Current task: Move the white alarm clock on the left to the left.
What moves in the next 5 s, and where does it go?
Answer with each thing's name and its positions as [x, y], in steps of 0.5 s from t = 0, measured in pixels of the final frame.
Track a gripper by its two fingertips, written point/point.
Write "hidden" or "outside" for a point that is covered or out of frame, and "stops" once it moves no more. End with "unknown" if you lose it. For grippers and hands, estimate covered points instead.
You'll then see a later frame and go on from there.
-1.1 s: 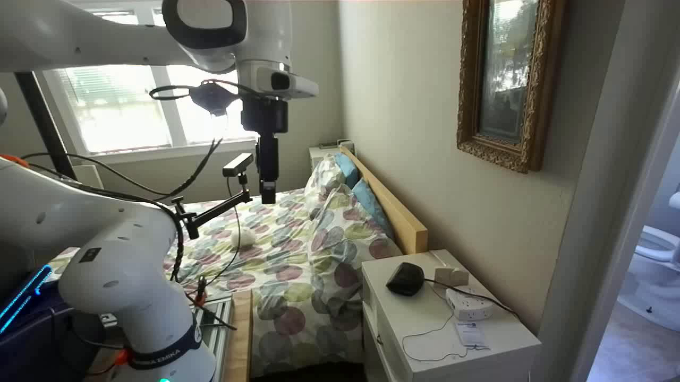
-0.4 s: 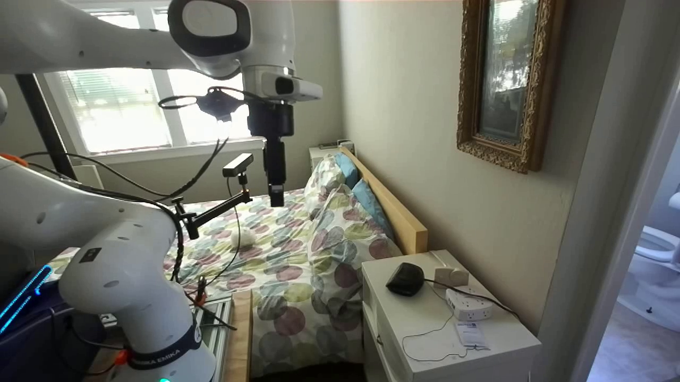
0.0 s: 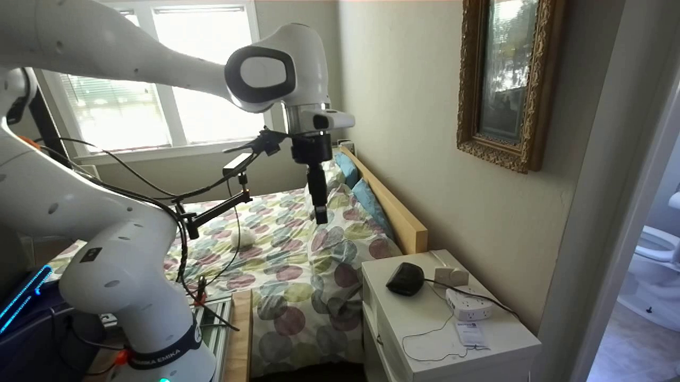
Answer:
gripper: [323, 223]/[321, 211] [362, 230]/[360, 215] [376, 229]/[375, 213] [397, 250]/[394, 232] [415, 267]/[415, 250] [426, 265]/[428, 247] [431, 268]/[433, 251] [431, 273]/[433, 255] [434, 276]/[437, 258] [439, 280]/[441, 261] [442, 282]/[444, 263]

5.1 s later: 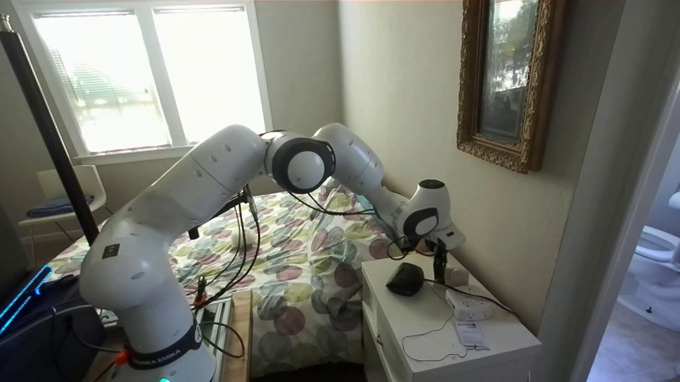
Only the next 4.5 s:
gripper: [442, 282]/[444, 264] [445, 281]/[446, 266] [445, 276]/[446, 265] [446, 273]/[446, 264] [445, 274]/[445, 257] [449, 259]/[447, 241] [460, 246]/[457, 229] stops

